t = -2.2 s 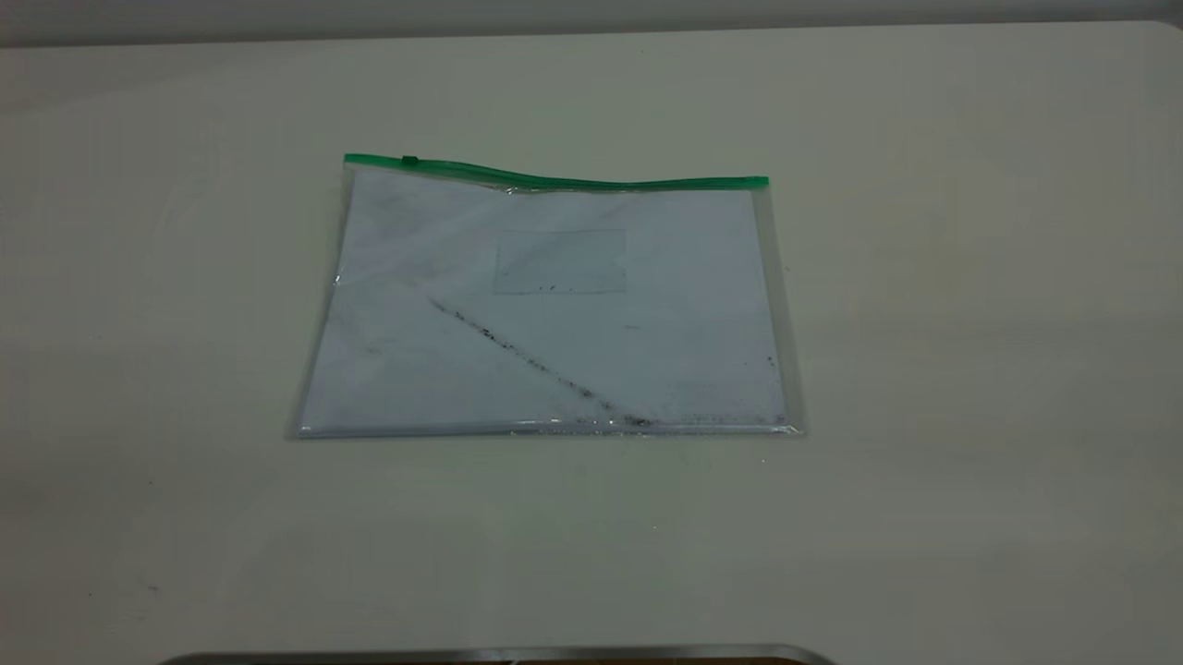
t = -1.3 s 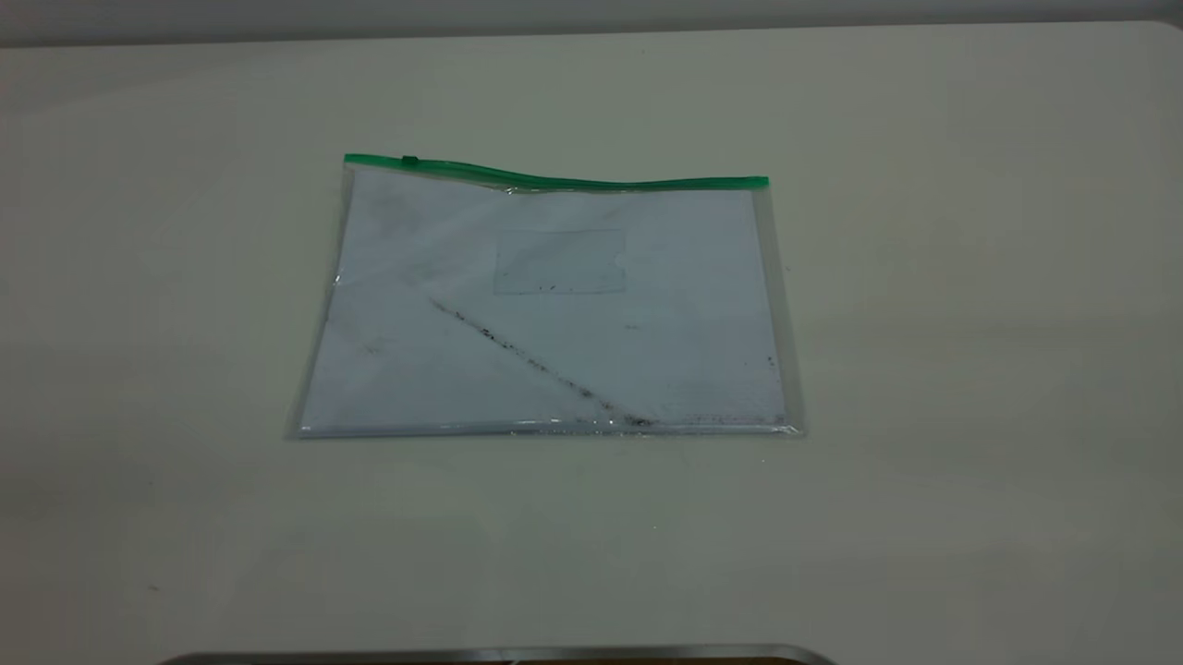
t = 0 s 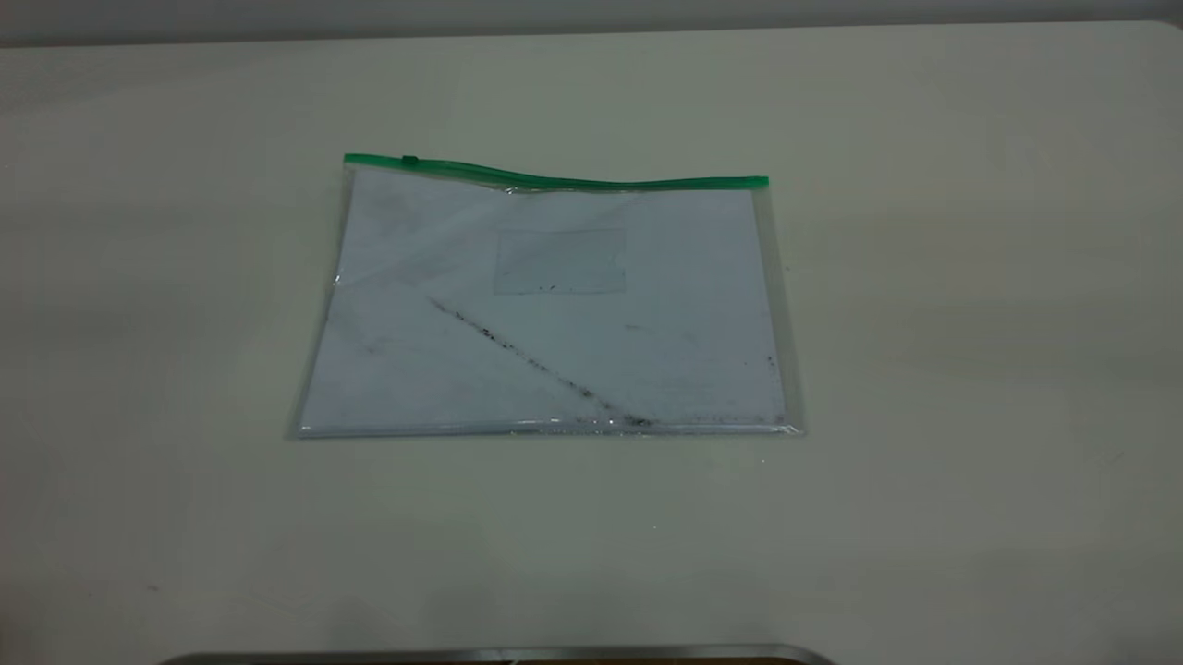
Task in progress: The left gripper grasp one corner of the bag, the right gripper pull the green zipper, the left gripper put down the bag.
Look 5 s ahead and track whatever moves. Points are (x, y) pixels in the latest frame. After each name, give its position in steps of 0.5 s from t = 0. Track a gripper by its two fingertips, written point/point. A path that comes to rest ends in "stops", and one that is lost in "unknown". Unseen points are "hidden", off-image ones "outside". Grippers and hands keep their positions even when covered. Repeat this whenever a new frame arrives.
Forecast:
clear document bag with green zipper: (551, 305) (551, 305) (551, 305) (551, 305) (551, 305) (551, 303) (567, 318) (588, 336) (603, 352) (608, 365) (608, 366)
robot's left gripper: outside outside (82, 122)/(155, 117) (259, 172)/(309, 163) (345, 205)/(384, 188) (407, 219)/(435, 205) (437, 178)/(439, 178) (516, 196)/(516, 198) (529, 202)/(529, 205) stops
robot's right gripper: outside (1070, 55)/(1150, 42) (844, 9)/(902, 11) (784, 47)/(834, 53) (781, 37)/(831, 44) (783, 36)/(833, 41) outside (625, 65)/(649, 64) (556, 112)/(580, 113) (535, 156)/(559, 156) (538, 148)/(549, 148)

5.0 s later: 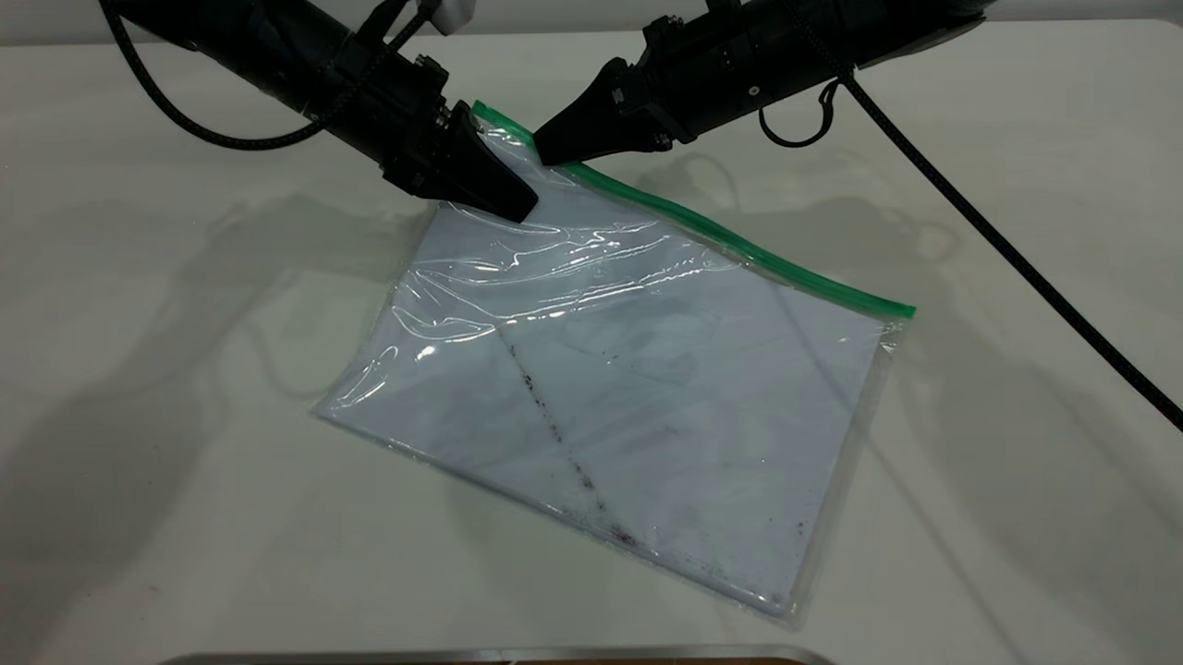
clear document bag with green zipper: (608, 366) (608, 366) (599, 358) (555, 327) (525, 294) (494, 260) (487, 254) (485, 255) (521, 292) (587, 353) (588, 365)
robot's left gripper: (533, 208)/(533, 212) (533, 208)/(533, 211) (533, 203)/(533, 206) (499, 155)/(499, 158) (481, 93)/(481, 95) (456, 56)/(457, 57) (450, 51)/(450, 52) (450, 51)/(450, 52) (471, 104)/(473, 105) (516, 129)/(542, 113) outside
robot's right gripper: (538, 148)/(549, 148) (541, 148)/(544, 148) (558, 154)/(560, 154) (595, 172)/(597, 172) (664, 193)/(665, 192) (722, 239)/(724, 237) (768, 278)/(769, 276) (780, 288)/(781, 286) (754, 153)/(764, 145) outside outside

